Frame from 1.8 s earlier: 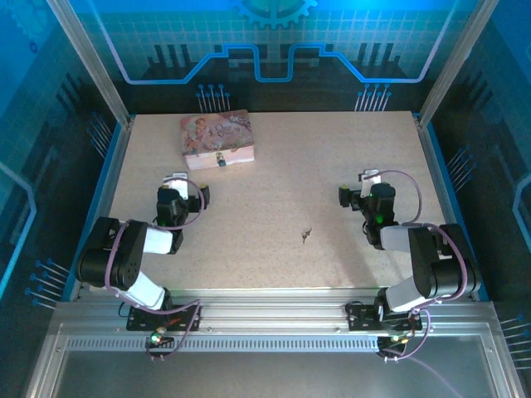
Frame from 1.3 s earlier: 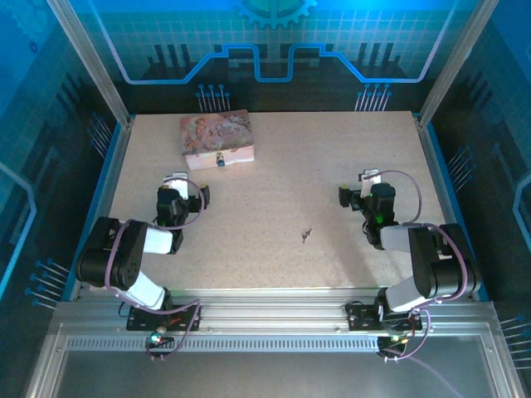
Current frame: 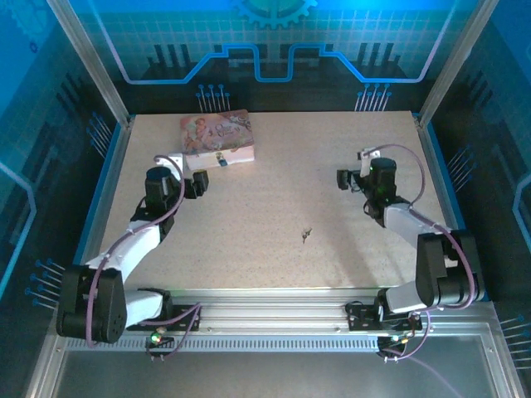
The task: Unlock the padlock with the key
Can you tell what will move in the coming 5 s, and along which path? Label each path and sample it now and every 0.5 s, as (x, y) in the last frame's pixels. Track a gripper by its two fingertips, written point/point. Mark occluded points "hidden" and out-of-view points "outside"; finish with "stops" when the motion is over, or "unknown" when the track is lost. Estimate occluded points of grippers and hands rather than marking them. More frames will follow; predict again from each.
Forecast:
robot's left gripper: (179, 172)/(202, 172) (257, 200)/(273, 209) (296, 223)/(306, 230) (307, 229)/(313, 235) (303, 230)/(309, 236) (303, 232)/(308, 237) (303, 232)/(307, 235) (308, 231)/(309, 232) (309, 232)/(309, 232) (306, 234)/(306, 234) (303, 236)/(303, 236)
robot's right gripper: (343, 171)/(371, 168) (316, 180)/(343, 176) (322, 212)/(349, 212) (339, 229)/(365, 235) (338, 233)/(362, 240) (337, 233)/(361, 240) (336, 233)/(360, 241) (333, 233)/(356, 242) (333, 231)/(351, 243) (330, 230)/(346, 242) (330, 228)/(344, 240)

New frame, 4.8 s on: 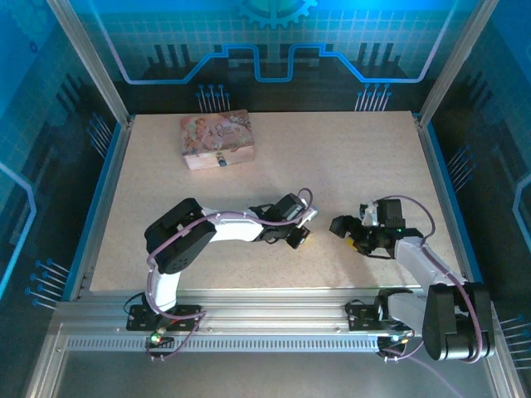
small metal keys on a ring: (306, 235) (305, 234) (304, 226) (304, 214) (306, 214) (305, 213) (293, 210) (265, 203) (236, 196) (224, 191) (224, 187)
robot's left gripper: (304, 235)/(304, 235) (302, 233)/(302, 233) (304, 224)/(304, 224) (302, 213)/(302, 213) (303, 214)/(303, 214) (302, 213)/(302, 213) (293, 211)/(300, 215) (245, 206)/(262, 214) (211, 209)/(227, 213) (217, 194)/(224, 194) (216, 185)/(221, 186)
robot's right gripper: (330, 228)/(345, 240) (329, 228)/(342, 239) (328, 224)/(336, 233) (319, 209)/(325, 216) (312, 205)/(316, 210) (307, 207)/(308, 209) (303, 205)/(303, 205) (266, 188)/(266, 188) (225, 184)/(225, 184) (221, 179)/(221, 179) (224, 179)/(224, 179)

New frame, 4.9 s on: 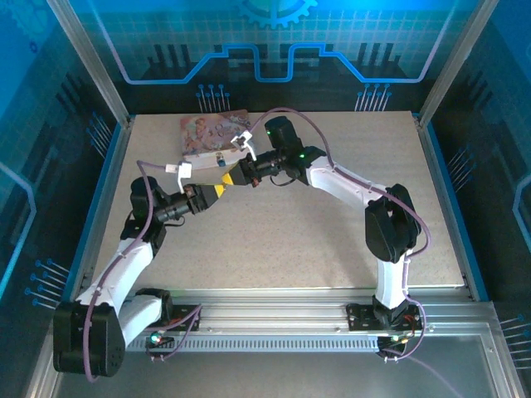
small metal keys on a ring: (224, 187) hidden hidden hidden hidden hidden hidden (239, 183) (242, 185) stops
small blue padlock: (221, 162) (220, 162) (220, 162) (222, 161) (227, 166) (238, 183) (242, 193) (241, 192) hidden hidden (243, 193)
pink illustrated box: (217, 139) (217, 139) (217, 139) (218, 139) (225, 144) (237, 158) (242, 167) stops
robot's left gripper: (218, 187)/(223, 187) (188, 172)/(198, 166) (172, 162)/(182, 153) (173, 155)/(180, 147) (177, 155)/(185, 148) (190, 175)/(199, 168) (191, 171)/(205, 166) (233, 181)/(244, 187) (241, 184)/(244, 190) (242, 186)/(243, 188) (243, 188)/(243, 188)
robot's right gripper: (224, 179)/(224, 179) (244, 148)/(244, 148) (266, 132)/(266, 132) (257, 143)/(257, 143) (260, 146)/(260, 146) (279, 169)/(279, 169) (294, 176)/(294, 176) (264, 181)/(264, 181) (248, 179)/(248, 179) (244, 180)/(244, 180) (243, 181)/(244, 178)

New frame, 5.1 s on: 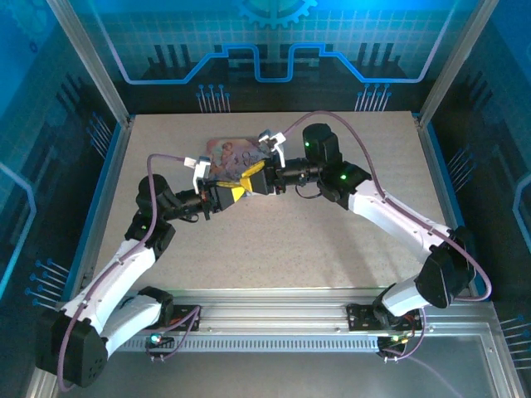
small metal keys on a ring: (244, 188) (244, 189) (242, 190) (241, 191) (241, 192) (241, 194) (241, 195) (241, 196) (231, 202) (218, 210) (211, 216)
robot's left gripper: (243, 189)/(243, 189) (242, 191)/(242, 191) (241, 191)/(241, 191) (234, 186)/(238, 192) (235, 187)/(237, 193) (238, 191)/(239, 195) (238, 192)/(239, 195) (238, 193)/(239, 194) (235, 197)/(235, 197) (214, 212)/(214, 212) (209, 216)/(209, 216)
robot's right gripper: (242, 182)/(244, 177) (243, 179)/(243, 179) (241, 181)/(242, 179) (242, 181)/(242, 181) (238, 187)/(238, 187) (237, 185)/(237, 185) (236, 184)/(236, 184) (236, 184)/(236, 184) (234, 189)/(237, 180) (245, 180)/(257, 176) (246, 196)/(258, 195)

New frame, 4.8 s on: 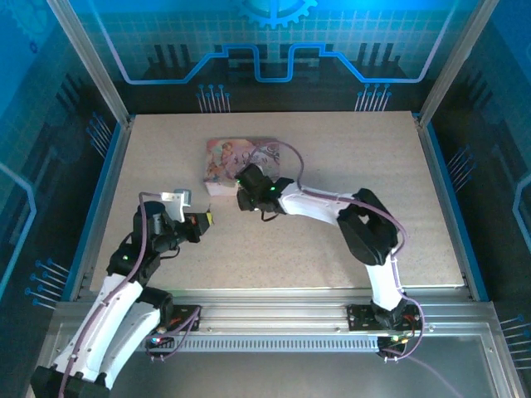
small metal keys on a ring: (211, 215) (211, 217) (211, 218) (211, 219) (210, 220) (211, 221) (214, 221) (226, 220) (236, 217) (240, 214) (242, 211)
pink illustrated box: (242, 167) (242, 166) (241, 166) (240, 165) (240, 165) (241, 163) (242, 162) (244, 167) (244, 171) (243, 175) (242, 177)
robot's left gripper: (209, 215)/(209, 215) (210, 218)/(210, 218) (210, 220)/(210, 220) (209, 219)/(209, 219) (209, 220)/(209, 220) (209, 221)/(209, 221) (212, 222)/(212, 222) (226, 222)/(226, 222) (235, 214)/(235, 214) (239, 213)/(239, 213) (240, 210)/(240, 210)
robot's right gripper: (244, 199)/(257, 196) (245, 191)/(259, 191) (242, 192)/(257, 193) (239, 198)/(254, 198) (232, 193)/(246, 194) (236, 191)/(248, 192) (241, 189)/(246, 189) (248, 191)/(252, 191) (243, 198)/(247, 198) stops

